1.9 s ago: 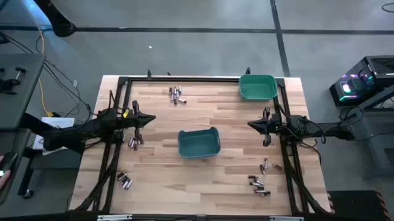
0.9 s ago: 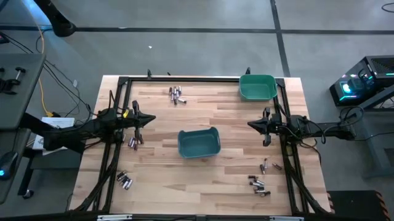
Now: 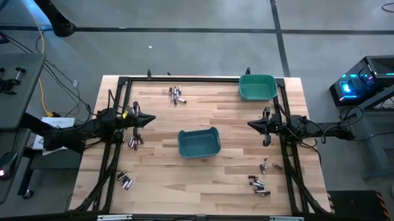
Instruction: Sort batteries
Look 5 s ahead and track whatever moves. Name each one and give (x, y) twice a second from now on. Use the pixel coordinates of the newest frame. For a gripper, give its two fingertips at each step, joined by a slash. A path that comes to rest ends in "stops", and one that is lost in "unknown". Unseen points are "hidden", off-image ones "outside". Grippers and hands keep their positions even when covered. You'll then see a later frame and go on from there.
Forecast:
robot's left gripper: (156, 117)/(156, 118) (139, 112)/(139, 112) (157, 95)/(157, 97) (160, 99)/(163, 109) (161, 103)/(166, 110) (183, 95)/(184, 103) (184, 96)/(183, 102) (184, 100)/(183, 104) (185, 101)/(184, 102) (195, 95)/(195, 96) (201, 119)/(201, 121)

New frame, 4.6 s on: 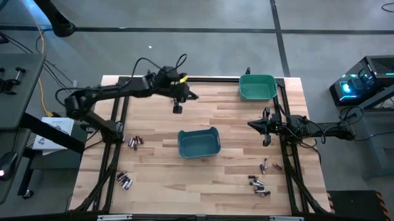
robot's left gripper: (197, 98)/(196, 99) (201, 126)/(201, 127) (205, 144)/(205, 145) (206, 140)/(206, 141) (205, 138)/(205, 140) (204, 142)/(204, 143) (204, 142)/(204, 143) (204, 143)/(204, 144) (204, 143)/(204, 145) (204, 143)/(204, 147) (207, 135)/(206, 144)

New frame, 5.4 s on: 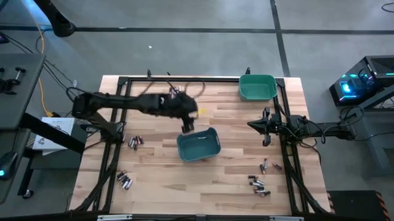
silver battery: (177, 94) (177, 94) (177, 93) (179, 93) (182, 92) (185, 91) stops
robot's left gripper: (194, 108)/(196, 116) (168, 95)/(174, 100) (168, 96)/(173, 100) (169, 97)/(174, 101) (169, 100)/(170, 101) (169, 99)/(170, 100) (193, 138)/(193, 139) (198, 140)/(198, 141) (197, 142)/(197, 143) (197, 141)/(197, 145) (200, 135)/(200, 142)

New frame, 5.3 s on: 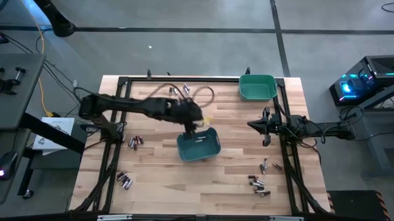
robot's left gripper: (198, 115)/(199, 123) (176, 91)/(180, 95) (173, 88)/(178, 90) (173, 89)/(177, 92) (172, 89)/(175, 91) (173, 91)/(174, 92) (179, 85)/(180, 86) (206, 121)/(206, 122) (209, 142)/(209, 144) (205, 139)/(205, 140) (204, 140)/(204, 144)

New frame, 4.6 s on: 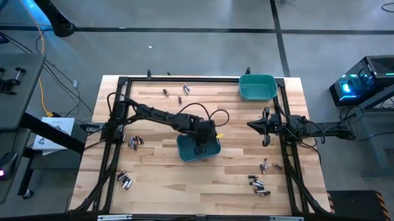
silver battery: (186, 91) (186, 91) hidden hidden hidden hidden hidden (175, 93) stops
black and copper battery: (180, 99) (180, 99) (180, 99) (180, 99) hidden hidden (175, 101) (174, 101) (172, 102) stops
robot's left gripper: (205, 140)/(205, 141) (204, 140)/(204, 144) (206, 129)/(205, 136) (198, 94)/(197, 101) (188, 86)/(187, 92) (189, 90)/(188, 95) (184, 89)/(182, 94) (187, 85)/(187, 90) (187, 92)/(187, 93) (197, 81)/(197, 82) (202, 84)/(202, 85)

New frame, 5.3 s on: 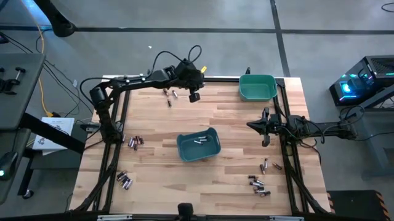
robot's left gripper: (203, 84)/(203, 86) (202, 121)/(202, 122) (197, 146)/(197, 148) (196, 146)/(196, 151) (180, 100)/(183, 107) (172, 88)/(178, 90) (173, 94)/(179, 95) (176, 95)/(178, 96) (191, 88)/(192, 89) (201, 141)/(202, 142) (200, 143)/(200, 145)

